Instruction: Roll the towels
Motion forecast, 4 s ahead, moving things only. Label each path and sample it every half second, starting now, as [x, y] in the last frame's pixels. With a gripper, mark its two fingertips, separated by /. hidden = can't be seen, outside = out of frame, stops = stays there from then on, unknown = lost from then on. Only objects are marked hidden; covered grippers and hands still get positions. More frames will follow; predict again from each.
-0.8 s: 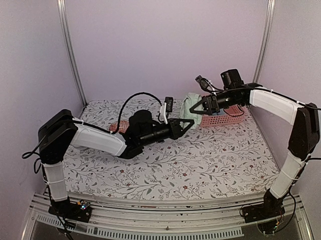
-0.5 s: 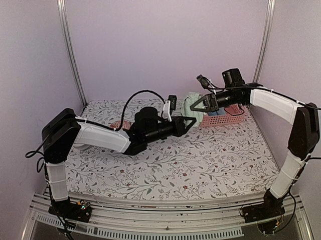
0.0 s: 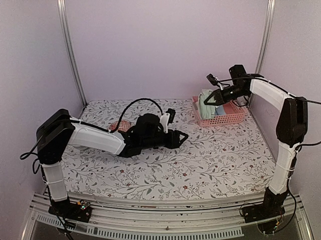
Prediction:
light green rolled towel: [206, 104] [220, 103] [229, 103] [232, 103] [231, 107] stops
robot's left gripper: [179, 134]/[187, 136] [176, 138]/[183, 140] [177, 139]/[184, 141] [177, 141]/[185, 143] [178, 142]/[185, 144] [178, 145]/[185, 147] [178, 150]/[185, 152] [178, 150]/[185, 152] [161, 128]/[169, 130]
robot's right gripper: [205, 103]/[207, 103] [226, 101]/[228, 100] [227, 102]/[229, 102] [230, 101]/[232, 100] [229, 107]/[231, 106] [226, 108]/[232, 107] [225, 108]/[232, 106] [224, 107]/[231, 106] [231, 88]/[240, 86]

